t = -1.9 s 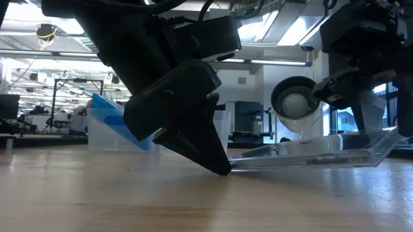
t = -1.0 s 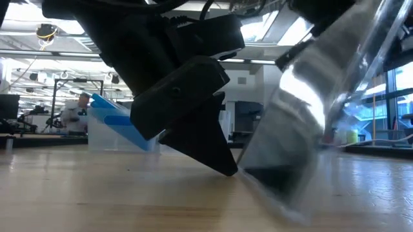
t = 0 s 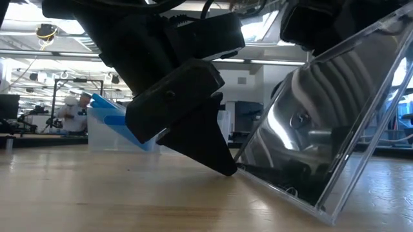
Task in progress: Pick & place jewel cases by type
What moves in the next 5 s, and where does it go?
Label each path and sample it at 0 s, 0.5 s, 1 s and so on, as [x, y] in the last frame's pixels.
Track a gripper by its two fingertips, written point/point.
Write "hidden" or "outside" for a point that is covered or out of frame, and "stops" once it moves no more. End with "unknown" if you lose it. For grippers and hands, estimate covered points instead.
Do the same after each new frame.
clear jewel case with black tray: [315, 119] [308, 111] [299, 100] [300, 99] [302, 103] [307, 112] [314, 124] [318, 135] [316, 136] [314, 137] [314, 131]
robot's left gripper: [220, 161]/[228, 175] [220, 161]/[228, 174] [220, 162]/[227, 175] [217, 164]/[225, 177] [215, 165]/[223, 178] [215, 165]/[222, 178] [213, 165]/[219, 180] [214, 165]/[221, 179] [214, 164]/[222, 178] [218, 161]/[226, 175] [220, 159]/[227, 173]
robot's right gripper: [340, 85]/[316, 110] [317, 81]/[308, 110] [305, 47]/[297, 83] [312, 40]/[309, 79] [308, 34]/[305, 74] [289, 33]/[292, 72] [312, 86]/[316, 115] [296, 99]/[295, 122] [277, 105]/[280, 124] [258, 103]/[265, 121] [260, 107]/[261, 112]

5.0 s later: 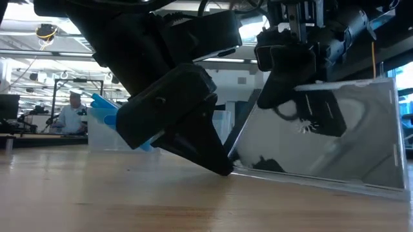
clear jewel case with black tray: [314, 131] [308, 128] [303, 124] [257, 98] [218, 78] [208, 78] [206, 82] [211, 90] [214, 85] [214, 109] [211, 124]
robot's left gripper: [220, 159]/[227, 173] [215, 149]/[217, 165] [161, 92]/[162, 105] [132, 59]/[135, 67] [121, 74]/[127, 81] [122, 74]/[127, 81] [126, 79]/[132, 87] [112, 90]/[111, 100] [121, 95]/[118, 107] [127, 94]/[126, 106] [129, 95]/[128, 107]
robot's right gripper: [260, 107]/[261, 112] [264, 106]/[265, 111] [257, 92]/[256, 97] [229, 55]/[228, 60] [202, 37]/[201, 41] [203, 46]/[203, 48] [204, 58]/[205, 60] [204, 68]/[205, 70] [209, 66]/[211, 68] [211, 96]/[214, 98] [205, 117]/[208, 120]

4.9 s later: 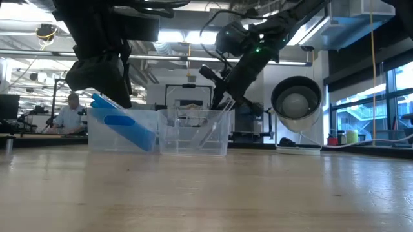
clear jewel case with black tray: [212, 124] [207, 127] [195, 124] [195, 138] [196, 141] stops
robot's left gripper: [129, 95]/[128, 107] [129, 95]/[128, 107] [129, 95]/[128, 107] [129, 95]/[129, 107] [143, 94]/[141, 105] [214, 76]/[214, 79] [248, 144]/[244, 153] [212, 72]/[204, 65] [205, 74]/[198, 68] [204, 81]/[199, 77] [204, 81]/[199, 77]
robot's right gripper: [206, 116]/[209, 118] [202, 116]/[207, 119] [188, 98]/[198, 108] [229, 83]/[241, 86] [274, 37]/[280, 41] outside/[410, 75] outside outside/[409, 92] outside outside outside

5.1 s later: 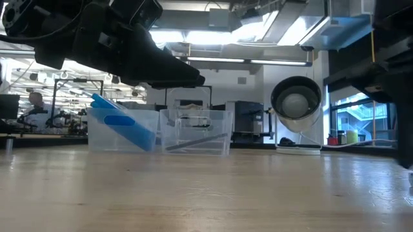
clear jewel case with black tray: [412, 179] [412, 179] hidden [397, 180] [340, 175] [297, 167] [318, 169] stops
robot's left gripper: [204, 81]/[199, 77] [204, 82]/[199, 78] [203, 87]/[197, 84] [203, 87]/[197, 84] [203, 87]/[197, 84] [203, 87]/[197, 84] [202, 88]/[197, 83] [202, 91]/[196, 83] [224, 110]/[219, 105] [224, 109]/[221, 100] [222, 112]/[216, 97]
robot's right gripper: outside/[408, 168] [408, 162]/[372, 156] outside [362, 202]/[330, 188] [275, 177]/[264, 167] [242, 154]/[236, 149] [308, 120]/[296, 121] [359, 149]/[340, 148] [353, 160]/[335, 158] [350, 166]/[332, 163] [355, 162]/[335, 160]

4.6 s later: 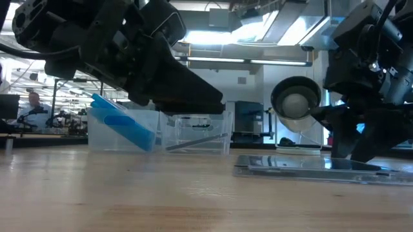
clear jewel case with black tray: [320, 169] [320, 170] [321, 171] [326, 172] [334, 175] [339, 176] [339, 174] [339, 162] [337, 148] [332, 136] [331, 131]
robot's left gripper: [224, 109]/[221, 100] [222, 112]/[213, 94] [227, 168]/[229, 162] [226, 188]/[231, 198] [231, 180]/[233, 198] [246, 164]/[248, 178] [244, 166]/[245, 179] [249, 140]/[254, 139] [263, 96]/[268, 108] [274, 75]/[272, 109] [276, 71]/[266, 118]
robot's right gripper: [349, 166]/[331, 162] [355, 162]/[335, 160] [354, 161]/[333, 159] [389, 160]/[360, 160] outside/[378, 174] outside/[380, 184] outside/[379, 181] outside/[380, 181] outside/[376, 177] [412, 177]/[374, 175] [410, 176]/[372, 174]

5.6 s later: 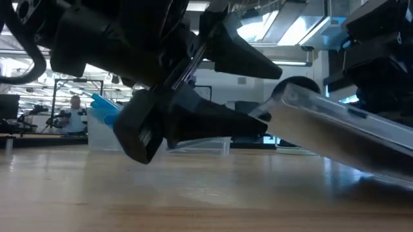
clear jewel case with black tray: [342, 134] [343, 128] [343, 128] [342, 127] [342, 114] [338, 89] [323, 80] [284, 56] [232, 5] hidden hidden
robot's left gripper: [281, 73]/[266, 126] [282, 71]/[271, 124] [283, 71]/[270, 125] [281, 79]/[270, 123] [279, 90]/[274, 109] [277, 97]/[275, 102] [264, 91]/[262, 97] [196, 72]/[194, 76] outside outside outside
robot's right gripper: [392, 169]/[357, 167] [385, 176]/[352, 174] [386, 177]/[352, 174] [386, 177]/[352, 174] [386, 177]/[352, 174] [392, 176]/[357, 174] [371, 127]/[348, 135] [333, 81]/[317, 95] outside/[273, 6] outside outside

